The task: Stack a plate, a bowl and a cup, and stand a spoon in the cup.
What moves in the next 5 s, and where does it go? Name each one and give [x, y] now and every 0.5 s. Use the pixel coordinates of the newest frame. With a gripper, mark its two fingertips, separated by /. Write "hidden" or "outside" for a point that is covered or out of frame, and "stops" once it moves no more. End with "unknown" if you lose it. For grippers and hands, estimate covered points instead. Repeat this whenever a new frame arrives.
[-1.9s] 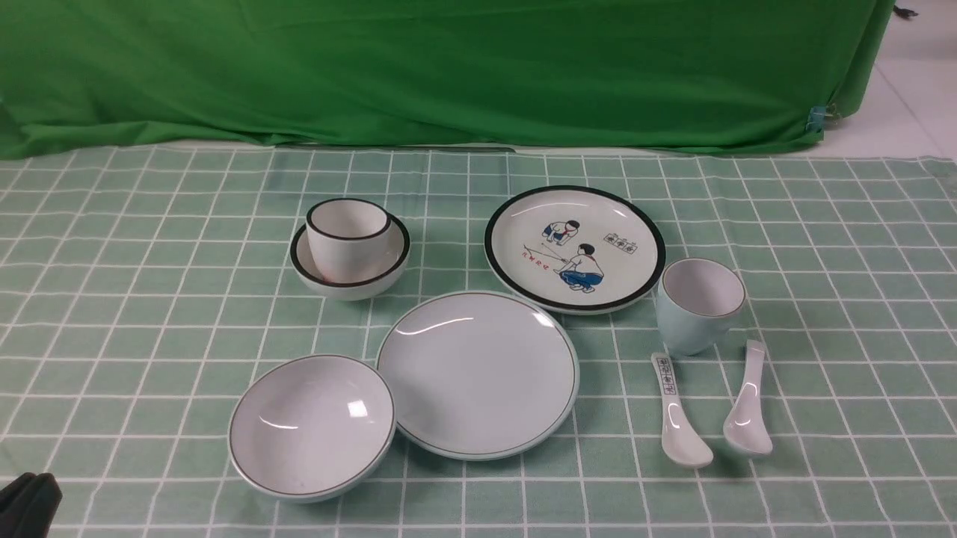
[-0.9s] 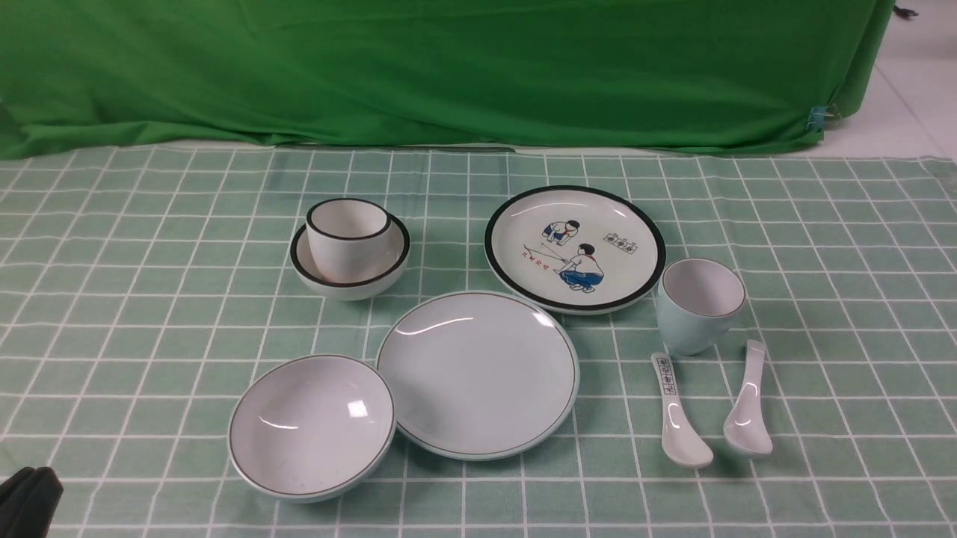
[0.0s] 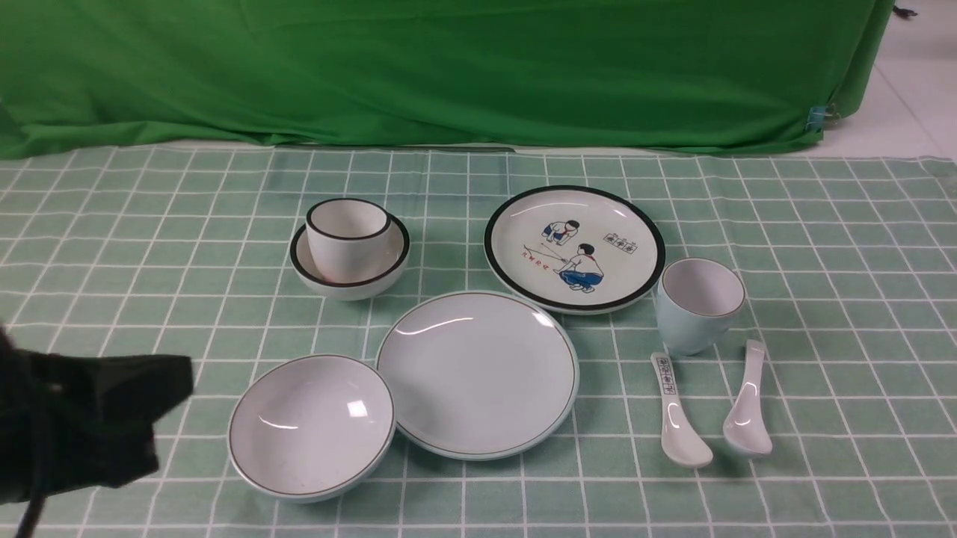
pale blue bowl: [311, 427] [311, 427] [311, 427] [311, 427] [304, 421] [400, 353] [452, 345] [468, 352] stops
robot's left gripper: [217, 384]/[219, 384] [334, 501]/[336, 502] [324, 467]/[335, 482] [336, 441]/[372, 488] [352, 480]/[358, 488] [425, 376]/[427, 378] [491, 384]/[492, 387] [494, 394]/[501, 411] [486, 319]/[520, 360] [344, 381]/[344, 382] [274, 419]/[275, 420]
robot's right gripper: outside outside outside [917, 482]/[926, 474] [918, 481]/[928, 473] [924, 456]/[934, 447] [929, 464]/[939, 455] [926, 471]/[945, 456] [802, 411]/[843, 377] [690, 281]/[723, 259] [653, 297]/[682, 280]

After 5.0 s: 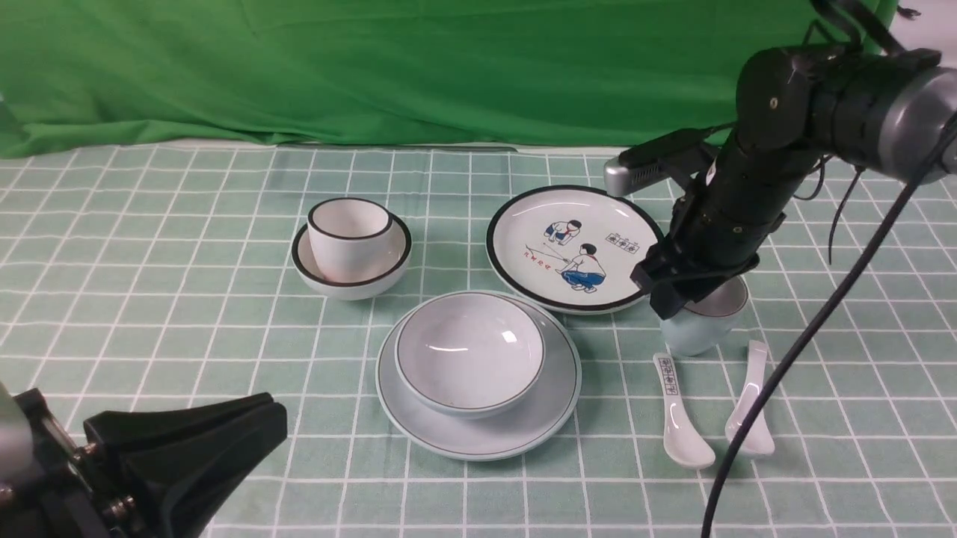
pale blue cup: [703, 306] [712, 309] [560, 321] [493, 340] [479, 343] [471, 343] stops
plain white ceramic spoon: [748, 402] [748, 402] [748, 402] [748, 402] [748, 402] [748, 402] [748, 402] [748, 398] [702, 359] [474, 254] [461, 278]
robot's left gripper: [274, 419]/[275, 420] [274, 419]/[275, 420] [274, 452]/[275, 453] stops
robot's right gripper: [653, 297]/[682, 280] [665, 318]/[672, 314] [512, 316]/[519, 309] [430, 351]/[436, 344] [419, 369]/[460, 331] [584, 221]/[604, 205] [739, 338]/[779, 341] [729, 350]/[760, 353] [658, 256]/[678, 251] [452, 163]/[473, 155] [434, 212]/[453, 202]

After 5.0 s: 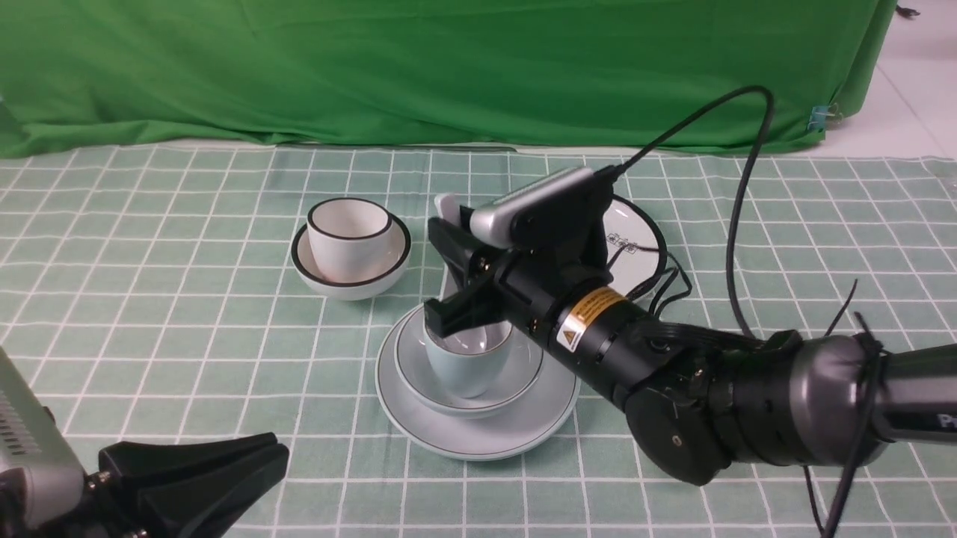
robot's left gripper: [274, 457]/[275, 459] [274, 457]/[275, 458] [266, 432]/[267, 433] [187, 447]/[188, 449] [188, 449]/[189, 450] [188, 449]/[189, 451] [188, 449]/[189, 452] [188, 449]/[189, 452] [68, 405]/[70, 406] [64, 501]/[66, 501] [62, 498]/[64, 498]
robot's right gripper: [434, 212]/[453, 202] [418, 238]/[457, 218] [519, 182]/[562, 157] [757, 414]/[760, 410] [779, 435]/[783, 430] outside outside outside outside stops

